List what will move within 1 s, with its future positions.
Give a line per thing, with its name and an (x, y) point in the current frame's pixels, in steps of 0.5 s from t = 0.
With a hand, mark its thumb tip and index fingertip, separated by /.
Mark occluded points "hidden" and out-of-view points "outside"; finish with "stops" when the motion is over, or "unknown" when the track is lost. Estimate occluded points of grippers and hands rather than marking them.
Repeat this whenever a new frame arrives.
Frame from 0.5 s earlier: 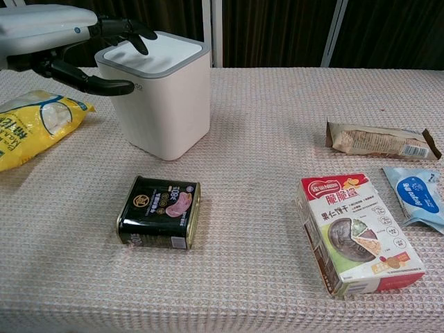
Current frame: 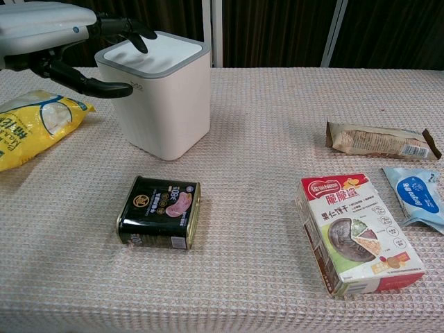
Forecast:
white trash bin lid: (153, 53) (153, 55) (167, 34)
black robot hand: (131, 89)/(146, 52) (133, 96)/(146, 60) (96, 66)/(102, 20)

